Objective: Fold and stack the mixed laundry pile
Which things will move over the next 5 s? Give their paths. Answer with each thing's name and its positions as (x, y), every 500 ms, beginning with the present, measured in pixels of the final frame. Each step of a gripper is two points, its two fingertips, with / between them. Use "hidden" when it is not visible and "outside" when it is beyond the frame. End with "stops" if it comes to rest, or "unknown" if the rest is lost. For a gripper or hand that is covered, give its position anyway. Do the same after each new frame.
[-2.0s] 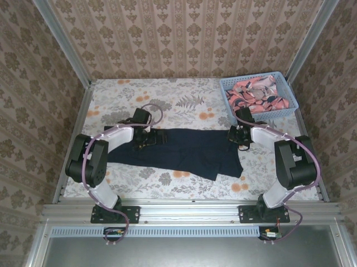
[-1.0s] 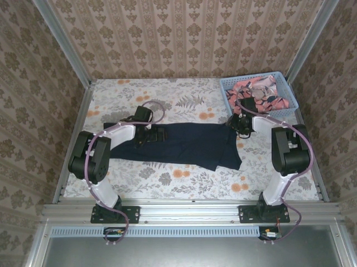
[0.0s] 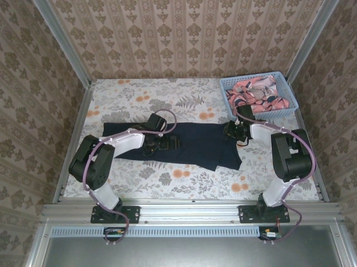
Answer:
dark navy shirt: (176, 144) (175, 143) (175, 142) (172, 141) (167, 140) (166, 139) (171, 141) (176, 142) (179, 143) (179, 143) (182, 139)
robot's left gripper: (158, 147)/(175, 146) (157, 147)/(175, 146) (157, 147)/(174, 145) (152, 125)/(161, 125) (147, 138)/(156, 138) (164, 151)/(177, 147) (169, 107)/(176, 104) (172, 114)/(177, 112) (167, 116)/(175, 112) (165, 98)/(175, 94) (164, 96)/(173, 92)
robot's right gripper: (226, 132)/(229, 134) (229, 124)/(229, 124) (226, 123)/(231, 125) (218, 137)/(224, 140) (205, 128)/(210, 130) (192, 102)/(199, 104) (200, 114)/(206, 116) (196, 110)/(201, 112) (192, 98)/(199, 101) (196, 124)/(202, 125) (196, 148)/(201, 150)

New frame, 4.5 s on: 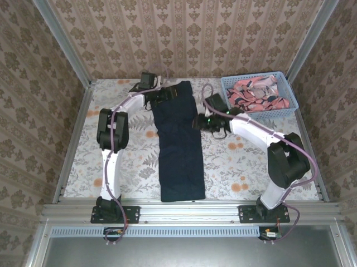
dark navy shirt: (179, 143) (182, 139) (186, 135) (187, 133) (186, 133) (182, 133) (179, 133) stops
robot's left gripper: (165, 98)/(175, 95) (164, 96)/(173, 92) (164, 95)/(173, 90) (164, 94)/(173, 90) (163, 94)/(172, 90) (163, 94)/(171, 90) (158, 93)/(170, 86) (145, 103)/(160, 98) (152, 155)/(167, 150) (158, 182)/(172, 176) (161, 184)/(173, 178)
robot's right gripper: (196, 125)/(202, 126) (197, 148)/(202, 149) (195, 146)/(203, 146) (178, 184)/(186, 180) (188, 184)/(188, 184) (179, 191)/(179, 191) (178, 183)/(189, 177) (198, 162)/(210, 160) (208, 175)/(219, 174) (204, 177)/(208, 177) (202, 178)/(211, 178)

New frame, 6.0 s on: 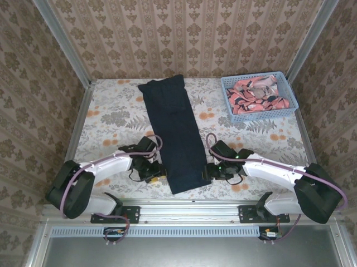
dark navy shirt: (177, 133) (176, 133) (172, 133) (169, 133) (168, 133) (168, 133) (168, 132) (168, 126) (168, 118) (168, 113) (168, 113)
robot's left gripper: (157, 179)/(164, 176) (144, 156)/(160, 148) (120, 149)/(134, 137) (127, 161)/(139, 149) (147, 191)/(156, 184) (148, 191)/(155, 186) (149, 190)/(151, 189) (159, 168)/(160, 168) (155, 146)/(155, 146) (151, 123)/(151, 123) (144, 116)/(155, 106)
robot's right gripper: (205, 176)/(215, 176) (183, 173)/(188, 171) (163, 178)/(166, 177) (160, 176)/(168, 173) (185, 186)/(196, 185) (181, 184)/(190, 184) (185, 184)/(187, 184) (184, 175)/(184, 175) (184, 144)/(184, 144) (186, 126)/(186, 126) (182, 102)/(196, 111)

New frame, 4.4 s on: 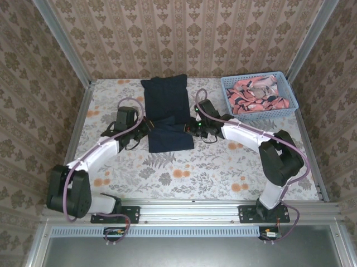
robot's left gripper: (151, 126)/(151, 126) (148, 119)/(154, 114) (140, 111)/(150, 103) (146, 123)/(151, 119) (149, 120)/(149, 120) (147, 108)/(150, 107) (147, 120)/(155, 115) (155, 119)/(155, 119) (156, 110)/(156, 110) stops
robot's right gripper: (186, 130)/(186, 130) (180, 107)/(191, 114) (181, 103)/(192, 106) (180, 120)/(187, 120) (183, 118)/(183, 118) (188, 111)/(189, 111) (187, 111)/(195, 114) (186, 110)/(186, 110) (188, 106)/(189, 106) (178, 111)/(187, 113) (184, 110)/(184, 110)

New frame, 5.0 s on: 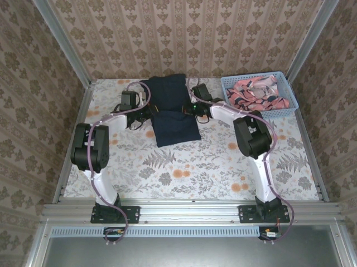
dark navy shirt: (170, 110) (170, 109) (171, 109) (172, 110) (176, 121) (177, 124) stops
robot's left gripper: (157, 111)/(157, 111) (150, 111)/(159, 105) (163, 118)/(164, 118) (170, 137)/(170, 137) (171, 155)/(172, 155) (185, 138)/(187, 137) (197, 139)/(197, 139) (198, 139)/(199, 139) (199, 139)/(199, 139) (194, 137)/(199, 136) (155, 152)/(166, 147)
robot's right gripper: (184, 110)/(184, 110) (178, 96)/(189, 100) (190, 113)/(193, 114) (192, 133)/(192, 133) (199, 151)/(200, 151) (205, 146)/(221, 153) (210, 157)/(215, 161) (203, 154)/(208, 157) (204, 152)/(206, 153) (196, 158)/(196, 158) (195, 157)/(195, 157)

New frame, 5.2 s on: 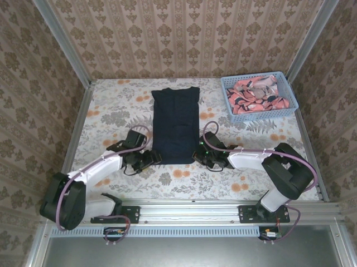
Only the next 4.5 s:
robot's left gripper: (148, 167)/(158, 161) (148, 172)/(153, 167) (153, 160)/(158, 155) (154, 163)/(158, 159) (152, 168)/(157, 163) (152, 168)/(157, 163) (152, 167)/(157, 162) (154, 158)/(158, 153) (154, 164)/(157, 161) (157, 160)/(157, 160)

